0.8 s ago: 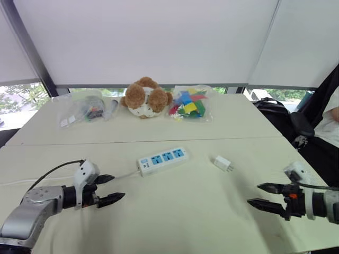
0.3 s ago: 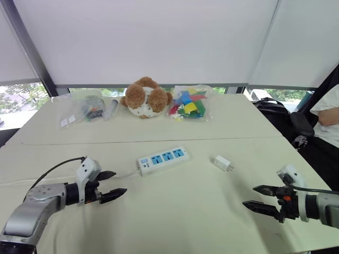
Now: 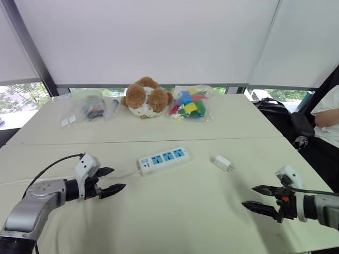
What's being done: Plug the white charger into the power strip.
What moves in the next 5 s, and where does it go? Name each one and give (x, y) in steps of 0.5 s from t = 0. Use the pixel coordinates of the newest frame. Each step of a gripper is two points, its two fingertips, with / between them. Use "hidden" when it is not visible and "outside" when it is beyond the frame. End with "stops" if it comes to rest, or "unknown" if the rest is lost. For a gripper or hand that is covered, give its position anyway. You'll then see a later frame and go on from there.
white power strip with blue sockets: (163, 161) (166, 161) (168, 160) (169, 161) (171, 166) (172, 168) (173, 169) (177, 175) (183, 186) (181, 187) (178, 187)
white charger: (223, 164) (225, 164) (226, 164) (227, 164) (227, 164) (228, 165) (227, 163) (216, 154) (199, 160) (198, 167) (196, 173)
left gripper: (126, 185)/(114, 169) (138, 180)/(130, 162) (149, 175)/(143, 157) (158, 172)/(151, 157) (158, 178)/(152, 161) (159, 181)/(153, 163) (160, 182)/(153, 164) (162, 185)/(157, 167) (164, 191)/(164, 171) (162, 193)/(162, 173) (160, 194)/(160, 174)
right gripper: (241, 203)/(252, 188) (228, 192)/(237, 176) (219, 184)/(227, 167) (221, 179)/(229, 163) (229, 166)/(237, 152) (226, 170)/(231, 156) (222, 168)/(226, 156) (211, 158)/(216, 148) (195, 162)/(201, 154) (193, 169)/(199, 161) (191, 176)/(198, 168)

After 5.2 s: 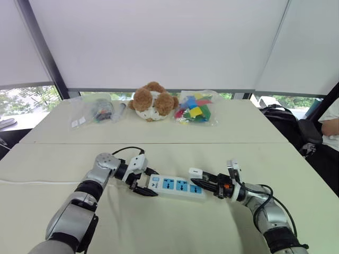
right gripper: (190, 179)/(197, 171) (189, 180)/(195, 169) (188, 179)/(193, 166) (187, 179)/(191, 162) (189, 181)/(192, 164) (191, 183)/(194, 166) (192, 187)/(195, 169) (192, 183)/(196, 171) (192, 181)/(196, 171) (189, 183)/(194, 171) (212, 195)/(213, 170)

